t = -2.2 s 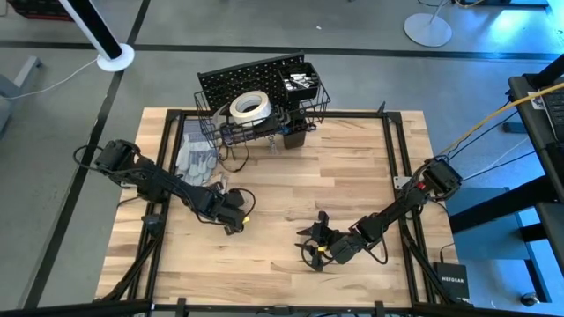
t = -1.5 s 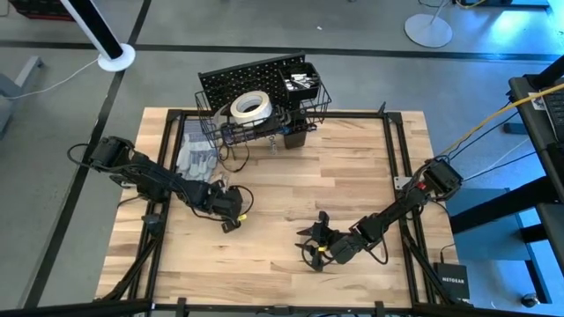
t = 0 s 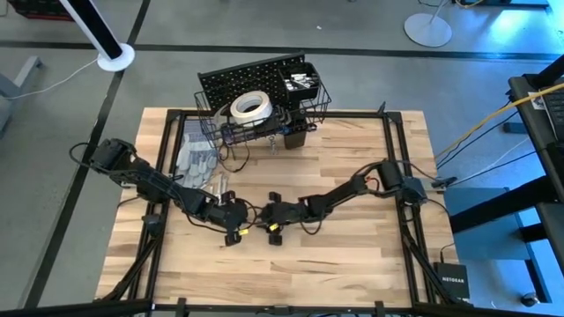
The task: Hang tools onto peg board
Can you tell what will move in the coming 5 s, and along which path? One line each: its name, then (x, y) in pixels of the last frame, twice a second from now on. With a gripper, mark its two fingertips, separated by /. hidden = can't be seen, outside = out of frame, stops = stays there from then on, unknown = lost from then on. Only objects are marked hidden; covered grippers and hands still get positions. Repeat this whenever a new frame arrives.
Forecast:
silver wrench: (250, 224) (251, 224) (252, 224) hidden hidden (266, 157) (264, 148) (268, 144) stops
robot's left gripper: (246, 221)/(246, 221) (246, 222)/(246, 223) (244, 220)/(244, 222) (256, 209)/(256, 209) (269, 171)/(269, 171) (265, 161)/(265, 161) (262, 153)/(263, 153) (261, 152)/(265, 155) (250, 176)/(254, 183) (208, 191)/(214, 195) (206, 198)/(212, 201)
robot's right gripper: (257, 226)/(257, 217) (258, 220)/(258, 219) (257, 221)/(257, 218) (290, 228)/(290, 222) (311, 226)/(312, 220) stops

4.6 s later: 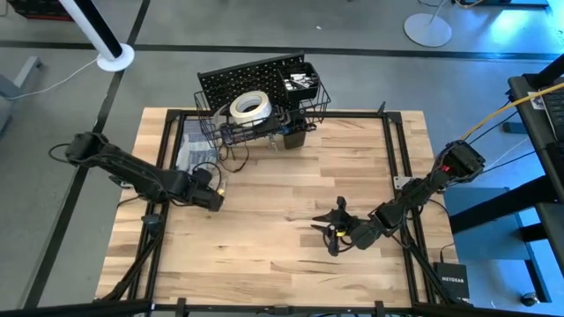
small silver wrench: (225, 189) (229, 190) (245, 195) (251, 197) stops
small silver wrench: (219, 187) (224, 187) (242, 190) (247, 191) stops
robot's left gripper: (204, 191)/(211, 195) (206, 199)/(212, 201) (208, 214)/(208, 214) (229, 239)/(229, 239) (236, 240)/(236, 240) (230, 242)/(230, 242) (232, 241)/(232, 241) (233, 240)/(233, 240) (234, 240)/(236, 246) (234, 246)/(237, 257) (232, 243)/(234, 250)
robot's right gripper: (311, 225)/(312, 219) (311, 225)/(312, 219) (311, 225)/(313, 219) (303, 225)/(303, 219) (268, 246)/(267, 239) (248, 239)/(248, 239) stops

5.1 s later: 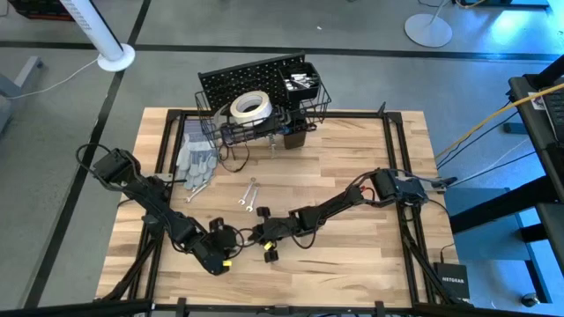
silver wrench: (238, 248) (241, 245) hidden hidden (269, 163) (269, 159) (267, 155) (264, 147) (267, 145) stops
robot's left gripper: (232, 243)/(233, 248) (234, 243)/(234, 243) (242, 232)/(242, 232) (260, 191)/(260, 191) (270, 169)/(270, 169) (269, 163)/(269, 163) (265, 160)/(265, 160) (261, 148)/(261, 148) (263, 152)/(267, 156) (253, 194)/(255, 201) (253, 197)/(256, 202)
robot's right gripper: (250, 237)/(250, 237) (254, 233)/(254, 233) (289, 222)/(288, 222) (310, 221)/(311, 221) stops

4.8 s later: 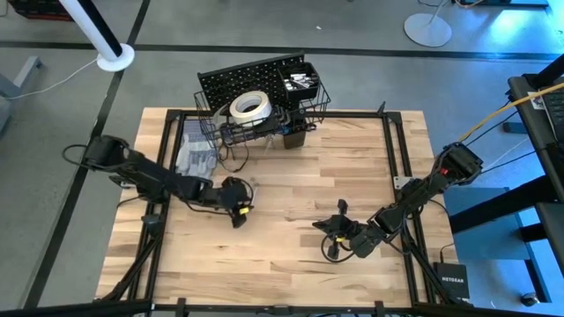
small silver wrench: (252, 197) hidden hidden (262, 226) (263, 225) (263, 225) (265, 225) (268, 222) (269, 220) (269, 216) (269, 215)
robot's left gripper: (251, 200)/(253, 207) (253, 198)/(256, 203) (255, 223)/(255, 223) (255, 225)/(255, 225) (256, 224)/(256, 225) (258, 219)/(258, 229) (257, 221)/(257, 222) (259, 220)/(259, 221) (261, 216)/(261, 217) stops
robot's right gripper: (313, 224)/(313, 224) (313, 224)/(313, 224) (304, 230)/(304, 229) (274, 226)/(274, 226) (273, 223)/(273, 223) (274, 225)/(274, 224) (274, 225)/(274, 224) (277, 220)/(277, 220) (280, 217)/(280, 217) (278, 215)/(279, 209) (274, 215)/(275, 210)

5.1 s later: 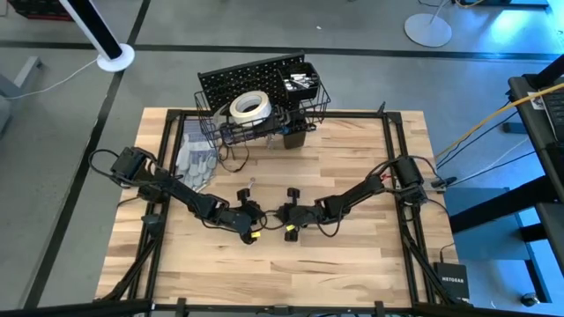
small silver wrench: (269, 215) (269, 213) (267, 210) hidden (268, 161) (268, 160) (267, 158) (266, 155) (267, 149) (270, 142) (270, 142)
robot's left gripper: (263, 216)/(263, 216) (259, 210)/(260, 216) (261, 213)/(261, 214) (269, 199)/(269, 200) (275, 174)/(275, 174) (267, 161)/(267, 161) (265, 157)/(265, 157) (259, 144)/(261, 146) (261, 165)/(263, 170) (248, 192)/(250, 197) (247, 191)/(249, 194)
robot's right gripper: (275, 212)/(275, 211) (275, 212)/(275, 211) (282, 214)/(282, 209) (301, 243)/(301, 238) (309, 236)/(310, 231) stops

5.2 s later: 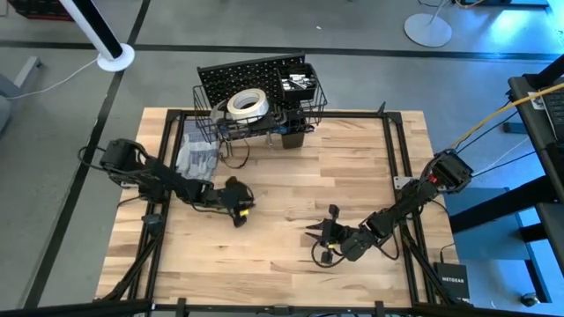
small silver wrench: hidden (262, 224) (264, 230) (264, 230) (265, 229) (266, 229) (267, 228) (270, 225) (275, 220) (280, 216) (282, 212)
robot's left gripper: (252, 201)/(253, 206) (260, 225)/(259, 230) (258, 222)/(257, 228) (257, 221)/(257, 227) (259, 223)/(259, 228) (262, 221)/(262, 227) (264, 217)/(263, 219) (265, 212)/(265, 212) (269, 208)/(269, 208) (271, 204)/(271, 204) (271, 203)/(271, 203)
robot's right gripper: (305, 232)/(306, 227) (292, 226)/(293, 222) (275, 226)/(275, 223) (278, 225)/(278, 224) (279, 225)/(279, 225) (279, 225)/(279, 225) (279, 226)/(279, 225) (279, 225)/(279, 225) (281, 219)/(281, 219) (287, 214)/(287, 213) (290, 209)/(290, 209)

